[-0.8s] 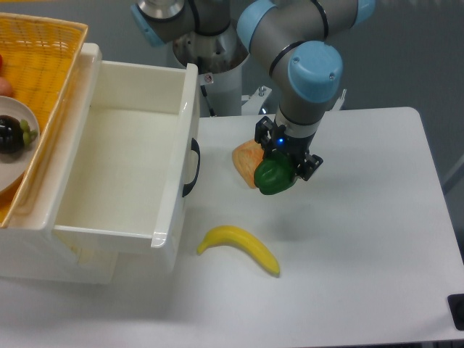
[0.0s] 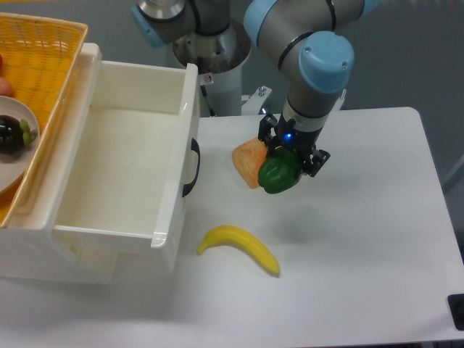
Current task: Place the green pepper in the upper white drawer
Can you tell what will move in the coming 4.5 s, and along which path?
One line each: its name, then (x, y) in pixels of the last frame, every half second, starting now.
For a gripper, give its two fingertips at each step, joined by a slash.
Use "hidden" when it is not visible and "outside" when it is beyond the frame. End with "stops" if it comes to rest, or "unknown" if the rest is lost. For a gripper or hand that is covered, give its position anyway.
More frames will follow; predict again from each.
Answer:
green bell pepper: (280, 171) (280, 172) (276, 168) (257, 150) (230, 132) (191, 122) (163, 121) (148, 128) (145, 161) (151, 196)
gripper: (288, 171)/(278, 163) (291, 173)/(279, 166) (285, 170)/(272, 165) (266, 150)/(251, 147) (240, 129)/(224, 125) (197, 119)/(180, 114) (172, 123)/(153, 115) (162, 127)/(135, 115) (158, 134)/(114, 111) (165, 136)/(120, 114)

